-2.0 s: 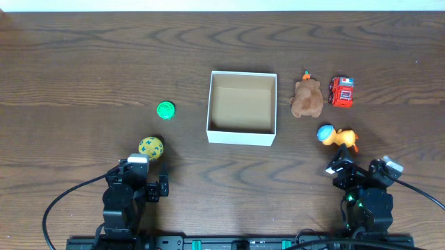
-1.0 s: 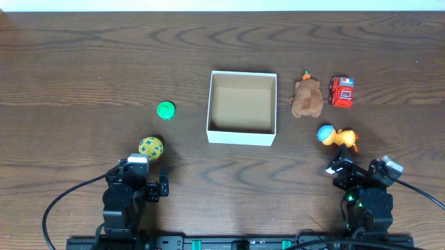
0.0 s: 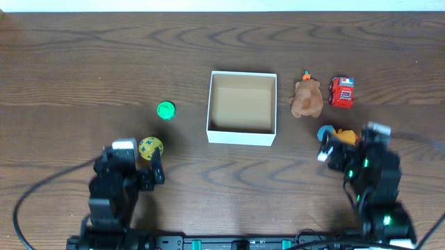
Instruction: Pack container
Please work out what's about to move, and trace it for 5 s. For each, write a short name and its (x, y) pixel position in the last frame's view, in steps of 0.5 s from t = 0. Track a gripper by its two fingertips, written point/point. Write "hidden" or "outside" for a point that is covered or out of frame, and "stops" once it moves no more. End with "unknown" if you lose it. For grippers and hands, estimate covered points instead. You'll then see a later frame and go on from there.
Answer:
brown plush capybara: (307, 96) (307, 96) (307, 96) (307, 94) (298, 87) (255, 92) (228, 95) stops
robot's left gripper: (119, 149)/(157, 149) (116, 104)/(155, 103) (109, 110)/(144, 105) stops
robot's right gripper: (326, 131)/(358, 142) (319, 74)/(355, 81) (299, 91)/(331, 95) (297, 100)/(316, 102) (298, 72)/(309, 73) (233, 83)/(244, 83) (213, 88)/(237, 88) (228, 84)/(256, 83) (343, 53)/(375, 66) (333, 79)/(362, 90) (330, 91)/(354, 100)

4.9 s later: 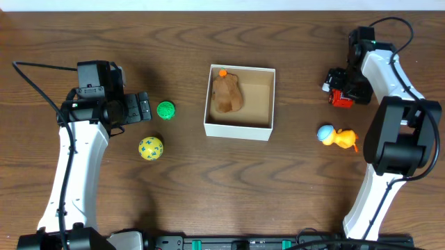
red toy fire truck: (341, 92) (341, 92) (329, 82) (264, 35) (251, 81) (252, 90) stops
orange toy duck with blue cap: (338, 137) (338, 137) (338, 137) (338, 137) (338, 137) (338, 137) (338, 137) (338, 137) (338, 137) (338, 136) (314, 94)
robot's right gripper: (330, 92)/(355, 101) (330, 95)/(352, 103) (331, 91)/(350, 97) (253, 52)/(277, 52) (243, 83)/(263, 84) (243, 92)/(265, 94) (248, 83)/(276, 84) (336, 94)/(367, 107) (331, 133)/(357, 147) (340, 135)/(348, 140) (326, 90)/(326, 90)

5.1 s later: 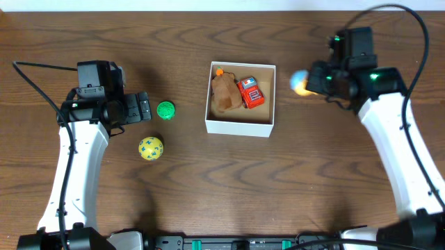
orange toy duck with blue cap: (308, 84) (255, 99) (251, 113) stops
robot's left gripper: (111, 111)/(146, 106) (111, 111)/(146, 106) (111, 111)/(146, 106) (111, 111)/(146, 106) (111, 113)/(146, 107) (111, 121)/(147, 118) (130, 137)/(164, 135) (134, 152)/(162, 150) (141, 152)/(160, 151) (138, 109)/(154, 109) (200, 67)/(214, 72)
robot's right gripper: (310, 76)/(310, 76) (255, 93)/(256, 93) (242, 95)/(255, 98) (273, 80)/(290, 86) (354, 75)/(379, 100) stops

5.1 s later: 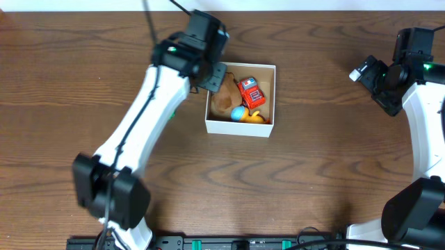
round green ridged toy: (165, 110) hidden (165, 110) (165, 110) (165, 110) (166, 112) (168, 117) (183, 117) (212, 113) (240, 108) (247, 108)
robot's left gripper: (204, 71)/(218, 77) (209, 94)/(237, 110) (155, 81)/(190, 88) (141, 97)/(166, 97) (150, 110)/(173, 111) (153, 109)/(174, 109) (161, 111)/(176, 111) (160, 108)/(175, 109) (223, 68)/(238, 75) (235, 91)/(262, 107) (192, 73)/(227, 88)

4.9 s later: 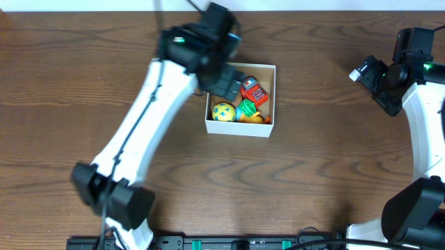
robot's left gripper: (201, 74)/(234, 89) (175, 72)/(211, 86) (149, 39)/(190, 48) (60, 62)/(116, 60) (91, 119)/(134, 115) (107, 146)/(146, 143) (108, 149)/(146, 146) (110, 154)/(148, 151) stops

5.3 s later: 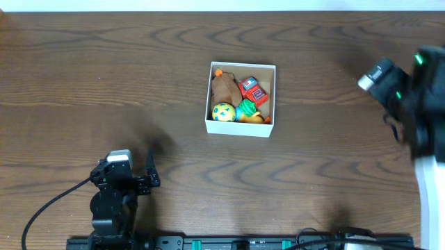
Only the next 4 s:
robot's left gripper: (111, 154)/(149, 152) (115, 163)/(152, 161) (120, 176)/(155, 174) stops
robot's right gripper: (374, 68)/(405, 95) (372, 120)/(412, 136) (336, 134)/(372, 140) (330, 139)/(364, 144) (327, 146)/(360, 151) stops

